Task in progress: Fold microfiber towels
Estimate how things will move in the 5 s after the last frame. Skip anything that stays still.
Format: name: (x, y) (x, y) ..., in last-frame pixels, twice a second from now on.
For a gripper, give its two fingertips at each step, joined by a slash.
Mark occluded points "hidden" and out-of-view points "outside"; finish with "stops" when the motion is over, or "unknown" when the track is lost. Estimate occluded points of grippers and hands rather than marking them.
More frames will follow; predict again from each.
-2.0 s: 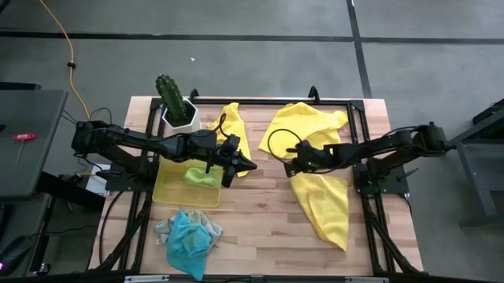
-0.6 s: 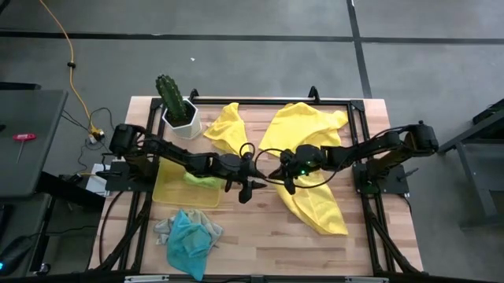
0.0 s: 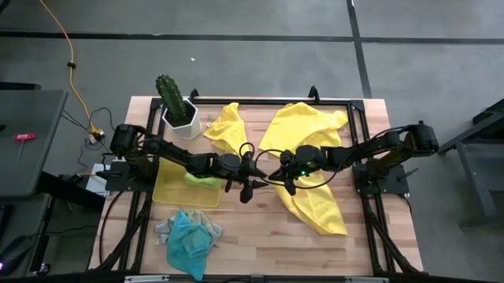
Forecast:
yellow microfiber towel: (313, 197) (312, 197) (312, 198) (311, 198) (310, 199) (310, 199) (310, 199) (310, 199) (308, 197) (301, 184) (294, 161)
robot's left gripper: (268, 177)/(268, 184) (269, 178)/(269, 180) (268, 179)/(268, 179) (264, 184)/(264, 184) (263, 185)/(263, 185) (263, 185)/(263, 185) (263, 185)/(263, 185) (263, 185)/(263, 185) (263, 183)/(263, 183) (258, 161)/(258, 161) (248, 139)/(248, 139)
robot's right gripper: (269, 179)/(269, 179) (269, 179)/(269, 179) (270, 178)/(270, 178) (291, 195)/(292, 190) (291, 203)/(291, 195) (294, 201)/(294, 194) (293, 198)/(293, 198) (295, 201)/(295, 194) (295, 194)/(295, 194) (309, 176)/(309, 176) (331, 154)/(331, 154)

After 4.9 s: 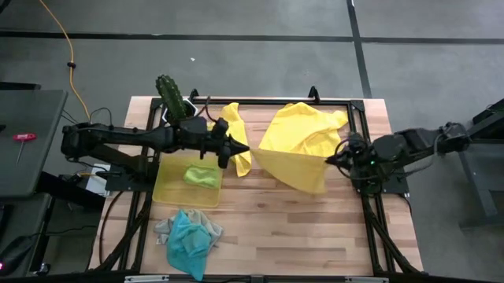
yellow microfiber towel: (295, 168) (294, 147) (286, 166) (288, 192) (293, 199) (295, 196) (298, 193) (300, 190) stops
robot's left gripper: (249, 147)/(249, 147) (244, 118)/(244, 118) (241, 171)/(241, 171) (247, 225)/(247, 225) (254, 211)/(254, 211) (258, 190)/(258, 190) (258, 186)/(258, 186) (261, 175)/(261, 175) (261, 174)/(261, 175) (260, 167)/(263, 170) (268, 179)/(270, 183)
robot's right gripper: (326, 160)/(326, 160) (336, 139)/(336, 139) (321, 179)/(321, 179) (323, 215)/(323, 215) (329, 217)/(329, 217) (332, 192)/(332, 192) (332, 180)/(332, 180) (332, 174)/(332, 174) (331, 173)/(332, 173) (332, 175)/(340, 169) (330, 175)/(337, 169)

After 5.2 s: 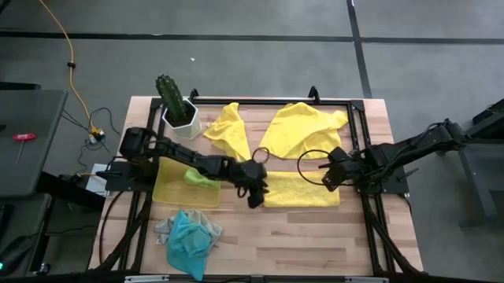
yellow microfiber towel: (301, 189) (301, 189) (301, 189) (300, 189) (299, 189) (296, 190) (290, 190) (285, 190) (281, 191) stops
robot's left gripper: (268, 187)/(269, 192) (267, 198)/(268, 203) (251, 196)/(252, 201) (270, 193)/(270, 199) (265, 196)/(265, 202) (254, 198)/(254, 203) (244, 195)/(244, 200) (248, 206)/(248, 211) (248, 204)/(248, 209) (247, 206)/(247, 207) (246, 208)/(246, 208)
robot's right gripper: (326, 175)/(332, 169) (323, 175)/(329, 169) (317, 181)/(321, 173) (316, 181)/(321, 173) (316, 180)/(320, 172) (315, 180)/(320, 173) (319, 196)/(320, 187) (315, 205)/(314, 195) (315, 205)/(314, 195) (316, 214)/(313, 205) (316, 212)/(316, 209)

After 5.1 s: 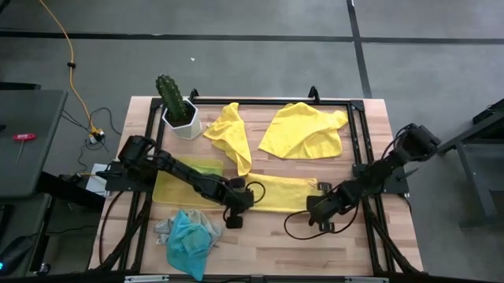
yellow microfiber towel: (281, 194) (280, 200) (282, 197) (283, 196) (283, 196) (283, 196) (284, 196) (288, 194) (294, 192) (294, 193) (287, 195)
robot's left gripper: (245, 210)/(245, 210) (247, 209)/(247, 209) (251, 189)/(251, 189) (251, 186)/(251, 187) (247, 174)/(248, 179) (258, 196)/(258, 201) (264, 190)/(265, 195) (268, 184)/(268, 188) (268, 197)/(268, 198) stops
robot's right gripper: (317, 213)/(317, 212) (321, 212)/(321, 212) (318, 194)/(318, 194) (319, 193)/(319, 192) (327, 193)/(333, 185) (318, 200)/(326, 199) (313, 198)/(321, 196) (325, 190)/(326, 190) (329, 190)/(329, 190) (331, 192)/(331, 192) (304, 197)/(304, 197)

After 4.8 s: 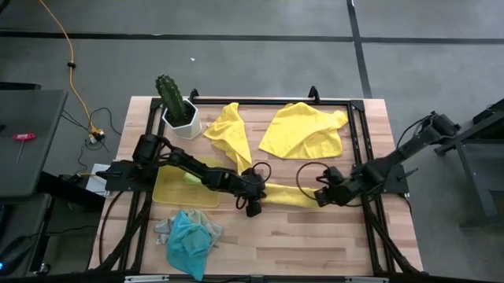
yellow microfiber towel: (290, 195) (283, 194) (279, 194) stops
robot's left gripper: (266, 196)/(266, 196) (266, 196)/(266, 196) (267, 196)/(267, 196) (267, 197)/(267, 197) (263, 197)/(263, 197) (272, 195)/(272, 195) (274, 194)/(274, 194) (269, 191)/(269, 191) (261, 191)/(261, 191) (273, 195)/(272, 204) (277, 195)/(276, 206)
robot's right gripper: (317, 198)/(317, 198) (287, 194)/(287, 194) (277, 194)/(277, 194) (273, 191)/(278, 191) (292, 195)/(294, 188) (294, 200)/(294, 198) (294, 204)/(294, 204) (302, 201)/(302, 201) (301, 195)/(303, 191) (312, 188)/(316, 181) (320, 181)/(324, 174)

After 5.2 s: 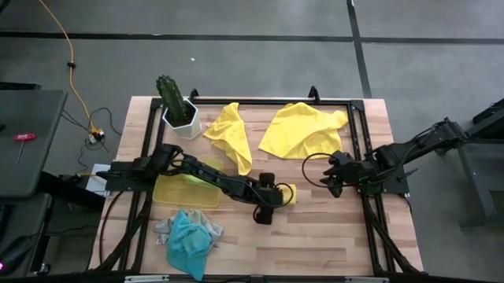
yellow microfiber towel: (278, 194) (278, 202) (246, 189) (211, 175) (198, 178) (197, 196) stops
robot's left gripper: (277, 196)/(276, 207) (274, 202)/(273, 205) (262, 189)/(262, 189) (208, 167)/(208, 167) (200, 180)/(200, 180) (199, 200)/(199, 202) (202, 194)/(201, 201) (210, 185)/(208, 197) (252, 150)/(255, 159) (271, 152)/(271, 152) (267, 154)/(267, 154)
robot's right gripper: (320, 180)/(324, 174) (321, 178)/(324, 172) (320, 174)/(324, 168) (319, 171)/(324, 166) (319, 170)/(324, 165) (321, 170)/(326, 166) (321, 171)/(326, 166) (317, 173)/(322, 168) (312, 164)/(318, 160) (311, 153)/(317, 151) (309, 152)/(315, 150)

